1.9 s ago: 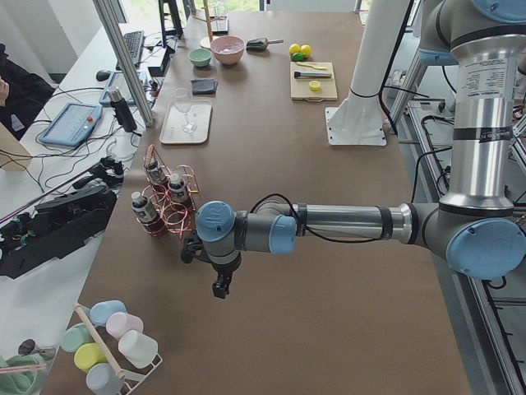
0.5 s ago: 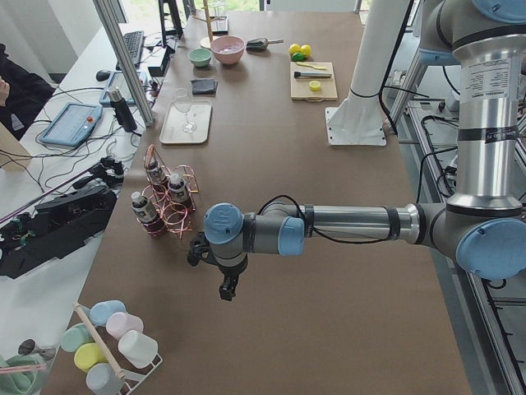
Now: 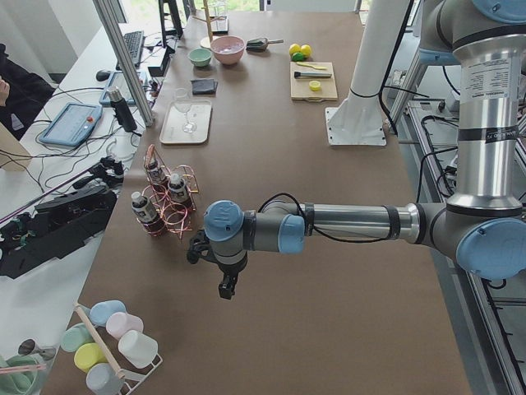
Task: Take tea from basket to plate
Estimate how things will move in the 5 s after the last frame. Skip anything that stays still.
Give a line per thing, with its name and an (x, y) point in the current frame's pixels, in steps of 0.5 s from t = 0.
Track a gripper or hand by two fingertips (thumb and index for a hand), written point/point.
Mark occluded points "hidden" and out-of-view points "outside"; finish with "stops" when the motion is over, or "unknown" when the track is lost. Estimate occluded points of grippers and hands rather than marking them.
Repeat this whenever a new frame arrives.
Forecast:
robot's left gripper: (231, 293)/(241, 264) (231, 293)/(241, 264) (232, 294)/(242, 265) (232, 294)/(242, 266) (231, 294)/(241, 265) (229, 294)/(241, 266) (229, 293)/(241, 265) (224, 286)/(237, 258) (216, 279)/(231, 252) (196, 251)/(217, 229) (158, 199)/(188, 189)

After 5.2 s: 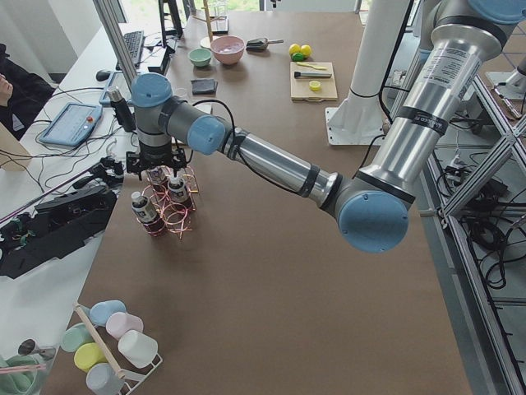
copper wire basket: (168, 200) (168, 200) (168, 200) (168, 200) (168, 200) (172, 196) (175, 192) (184, 185) (207, 174) (224, 160) (241, 145)
tea bottle with white cap: (157, 177) (157, 177) (157, 177) (157, 177) (157, 177) (160, 173) (162, 170) (171, 164) (193, 154) (210, 140) (227, 125)
tea bottle with white cap: (147, 214) (147, 214) (147, 214) (147, 214) (147, 214) (151, 211) (154, 207) (164, 202) (187, 191) (206, 175) (226, 158)
tea bottle with white cap: (180, 193) (180, 193) (180, 193) (180, 193) (180, 193) (182, 190) (185, 186) (193, 180) (216, 169) (232, 155) (249, 141)
robot's left gripper: (142, 179)/(173, 176) (124, 155)/(155, 158) (126, 152)/(155, 154) (127, 153)/(156, 156) (130, 158)/(158, 160) (135, 158)/(157, 160) (146, 159)/(153, 160) (156, 140)/(163, 140) (182, 125)/(190, 126) (206, 119)/(213, 120) (232, 105)/(239, 105)

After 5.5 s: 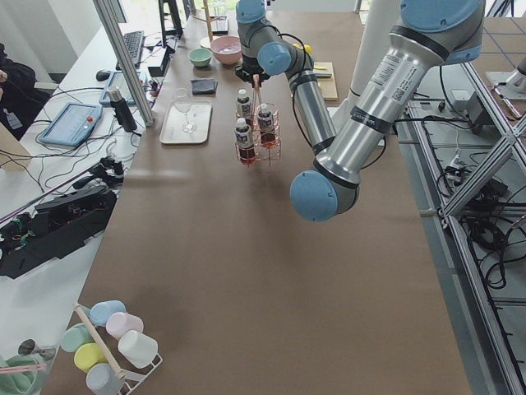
copper wire basket: (257, 130) (264, 122) (270, 115) (274, 115) stops
tea bottle with white cap: (244, 111) (251, 105) (258, 99) (261, 98) (263, 98) (263, 98) (262, 99) (262, 99) (261, 93) (260, 86) (253, 80)
tea bottle with white cap: (245, 142) (252, 132) (259, 124) (265, 124) stops
tea bottle with white cap: (265, 126) (272, 119) (278, 113) (282, 111) stops
human hand: (2, 72)/(0, 77) outside outside outside outside outside (7, 113)/(10, 120) (7, 114)/(10, 121) (10, 115)/(13, 123) (12, 117)/(15, 125) (14, 118)/(17, 127)
robot's left gripper: (254, 87)/(260, 86) (265, 77)/(270, 77) stops
robot's right gripper: (268, 8)/(273, 4) (265, 14)/(272, 10) (254, 32)/(262, 27) (246, 48)/(257, 43) (249, 63)/(260, 56) (254, 73)/(265, 66) (255, 79)/(265, 72) (253, 85)/(263, 78) (256, 86)/(262, 82) (258, 78)/(262, 75) (248, 50)/(254, 48)

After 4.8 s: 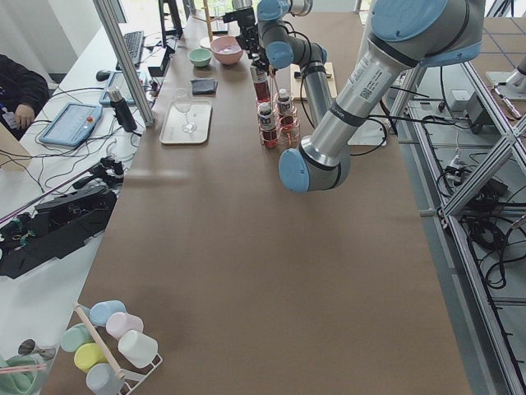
copper wire basket: (276, 115) (274, 111) (267, 108) (255, 109) (243, 124) (230, 152) (212, 173) (190, 187) (172, 194) (162, 197) (159, 199)
tea bottle with white cap: (260, 82) (240, 75) (221, 75) (203, 87) (194, 94) (193, 95) (193, 94) hidden (193, 94) stops
tea bottle with white cap: (267, 125) (263, 121) (256, 120) (244, 122) (231, 140) (216, 172) (197, 194) (172, 207) (154, 215) (143, 216) (139, 217)
tea bottle with white cap: (285, 109) (282, 107) (275, 106) (263, 106) (251, 121) (239, 149) (222, 170) (200, 183) (183, 190) (172, 194) (168, 196)
human hand: (14, 118)/(17, 127) outside outside outside outside outside (31, 106)/(36, 116) (7, 95)/(8, 104) (3, 82)/(2, 90) (2, 76)/(0, 84) outside
robot's left gripper: (268, 76)/(273, 75) (268, 74)/(273, 74) (270, 68)/(275, 68) (258, 66)/(264, 66) (235, 83)/(241, 83) (206, 116)/(213, 117) (187, 140)/(194, 140) (162, 147)/(170, 148) (141, 156)/(148, 157) (135, 160)/(143, 161) (135, 165)/(143, 166)
robot's right gripper: (251, 60)/(256, 58) (241, 43)/(245, 42) (212, 55)/(216, 54) (193, 70)/(196, 68) (189, 76)/(192, 74) (185, 75)/(191, 69) (190, 62)/(197, 55) (217, 36)/(220, 29) (252, 18)/(251, 11) (264, 12)/(263, 5) (265, 11)/(264, 4)

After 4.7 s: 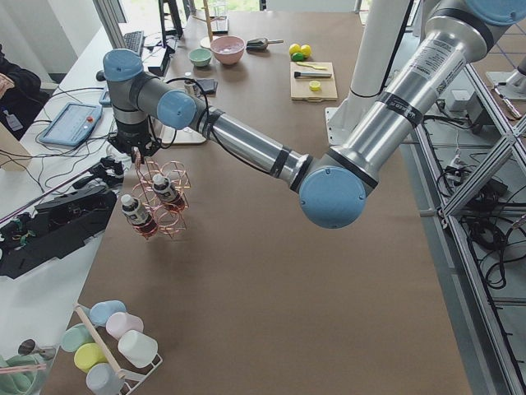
human hand: (2, 76)/(0, 84) outside outside outside (2, 86)/(0, 96) (3, 89)/(2, 99) (11, 101)/(11, 109) (17, 101)/(20, 108) (23, 90)/(27, 97) (29, 80)/(34, 87) (28, 87)/(34, 94)
robot's left gripper: (135, 162)/(143, 163) (135, 167)/(142, 168) (132, 171)/(139, 172) (123, 165)/(145, 169) (117, 161)/(147, 166) (114, 171)/(144, 165) (137, 215)/(162, 195) (169, 262)/(181, 230) (189, 287)/(198, 255) (208, 309)/(217, 276) (230, 297)/(234, 266)

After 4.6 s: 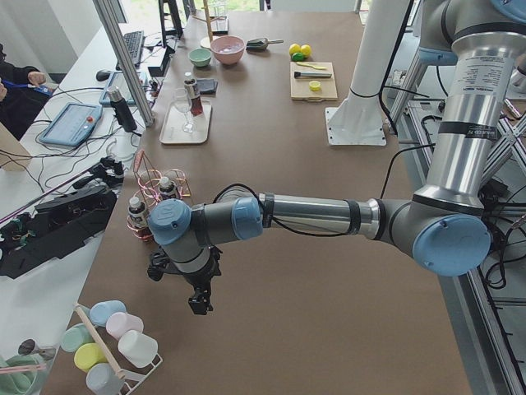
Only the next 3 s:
human hand: (30, 78)/(35, 86) (28, 88)/(34, 95) (27, 95)/(33, 101) outside outside outside outside
robot's left gripper: (209, 309)/(217, 277) (233, 296)/(237, 265) (239, 291)/(243, 261) (237, 289)/(242, 260) stops

